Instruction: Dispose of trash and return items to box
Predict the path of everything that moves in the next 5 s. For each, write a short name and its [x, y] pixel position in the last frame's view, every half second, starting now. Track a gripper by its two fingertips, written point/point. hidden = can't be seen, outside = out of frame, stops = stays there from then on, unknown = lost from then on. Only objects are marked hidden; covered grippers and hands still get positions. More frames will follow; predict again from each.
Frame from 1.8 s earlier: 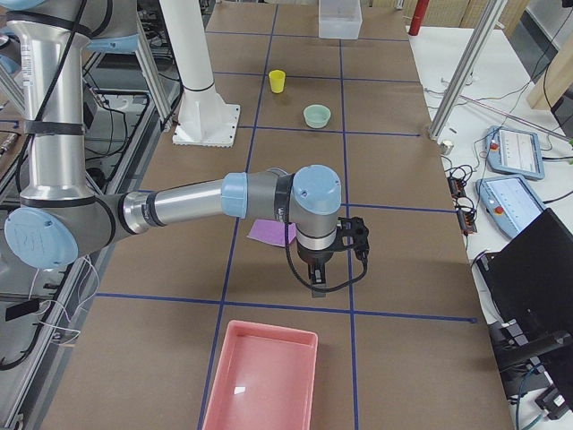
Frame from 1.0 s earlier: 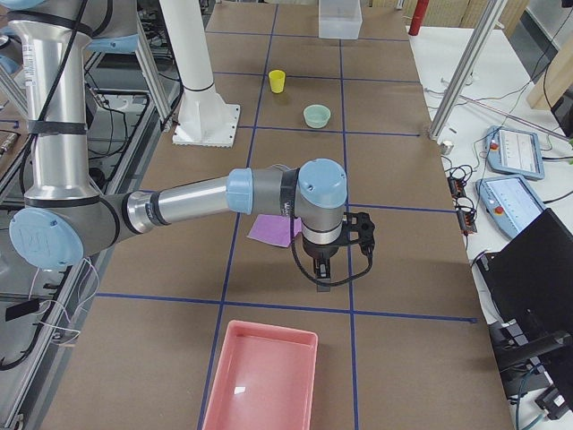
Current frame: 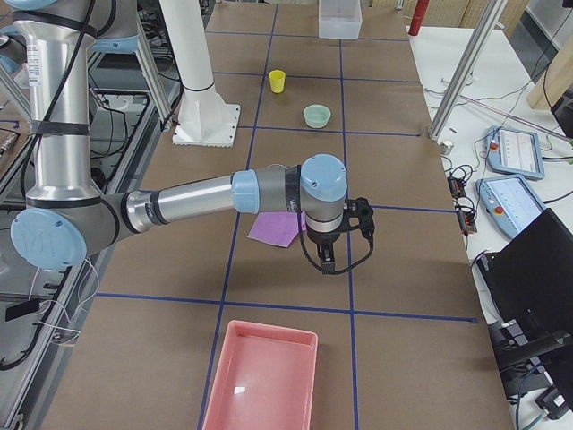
purple cloth: [286, 221] [286, 221] [286, 221] [286, 221] [289, 222] [295, 222] [299, 243] [303, 270] [299, 301] [278, 340] [257, 377]
robot's right gripper: [322, 236]/[327, 268] [323, 217]/[329, 243] [309, 208]/[319, 228] [303, 217]/[314, 235] [303, 223]/[307, 229] [308, 216]/[308, 217] [315, 229]/[316, 230] [313, 266]/[314, 267] [299, 313]/[300, 314] [273, 352]/[274, 354] [262, 361]/[263, 373]

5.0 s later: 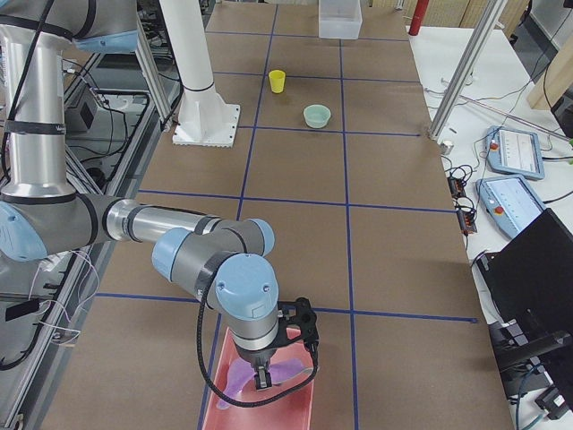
purple cloth: [257, 376] [261, 386] [262, 390] stops
pale green bowl: [317, 116] [317, 116] [317, 116] [317, 116] [317, 116] [317, 116] [317, 116] [320, 109] [325, 100] [337, 53] [345, 15]
robot's left gripper: outside/[324, 1] [328, 8]/[327, 13] [308, 50]/[309, 58] [293, 74]/[294, 85] [299, 96]/[302, 106] [302, 101]/[305, 111] [310, 107]/[313, 115] [313, 113]/[314, 115] [325, 91]/[325, 91] [341, 49]/[341, 49] [349, 13]/[348, 13]
robot's right gripper: [262, 362]/[263, 372] [267, 338]/[274, 378] [281, 316]/[287, 357] [283, 307]/[290, 346] [279, 306]/[286, 344] [279, 306]/[285, 344] [276, 307]/[282, 345] [275, 307]/[281, 346] [275, 306]/[281, 344] [276, 304]/[282, 343] [290, 292]/[297, 328]

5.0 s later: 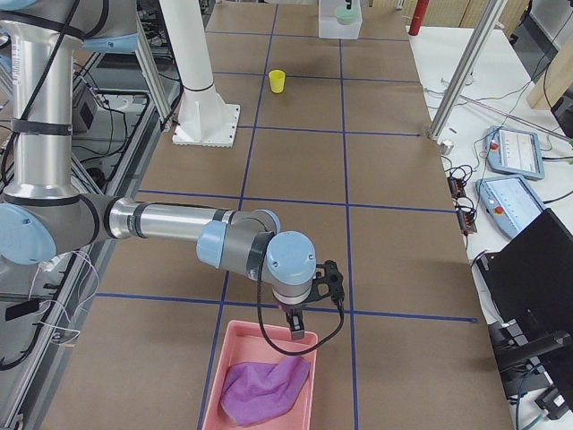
pale green bowl: [346, 15] [340, 12] [336, 8] [336, 14] [336, 19] stops
yellow cup: [277, 82] [277, 82] [277, 82] [277, 82] [277, 82] [277, 82] [277, 82] [277, 82] [276, 81] [276, 80] [287, 62]
robot's left gripper: [349, 14]/[348, 14] [343, 3]/[343, 3] [339, 7]/[339, 7] [348, 2]/[346, 6] [334, 22]/[332, 27] [303, 51]/[301, 57] [289, 64]/[287, 72] [283, 70]/[281, 78] [281, 76]/[278, 83] [279, 80]/[278, 81] [287, 61]/[286, 61]
robot's right gripper: [289, 294]/[295, 330] [304, 256]/[310, 288] [305, 241]/[311, 271] [305, 236]/[310, 266] [305, 236]/[311, 265] [305, 236]/[310, 266] [305, 236]/[311, 266] [304, 236]/[310, 266] stops

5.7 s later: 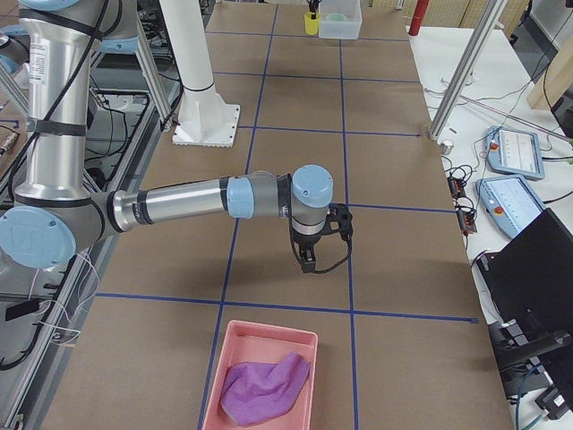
yellow cup: [312, 23] [337, 5] [338, 3] [339, 1] [338, 2] [336, 5] stops
robot's left gripper: [318, 20]/[318, 20] [339, 2]/[338, 2] outside outside [336, 1]/[336, 1] [335, 3]/[335, 3] [335, 3]/[335, 4] [341, 2]/[341, 4] outside outside [338, 8]/[339, 15]

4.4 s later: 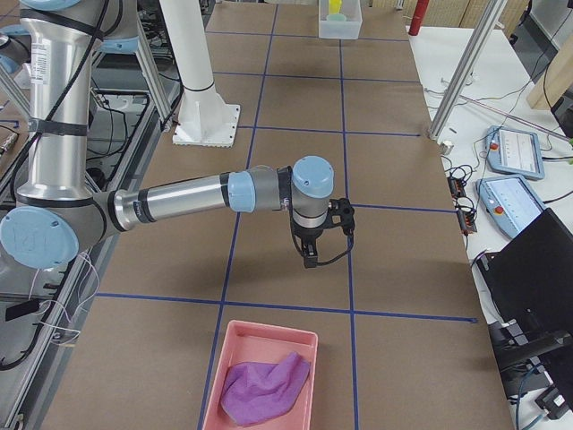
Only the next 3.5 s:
robot's left gripper: outside [341, 7]/[343, 13] [323, 7]/[322, 14] [315, 2]/[312, 11] [316, 0]/[313, 6] outside/[319, 7] stops
robot's right gripper: [304, 235]/[309, 264] [302, 247]/[305, 277] [301, 255]/[302, 286] [301, 251]/[304, 281] [303, 244]/[307, 274] [303, 242]/[306, 272] [302, 247]/[305, 278] [304, 250]/[307, 280]

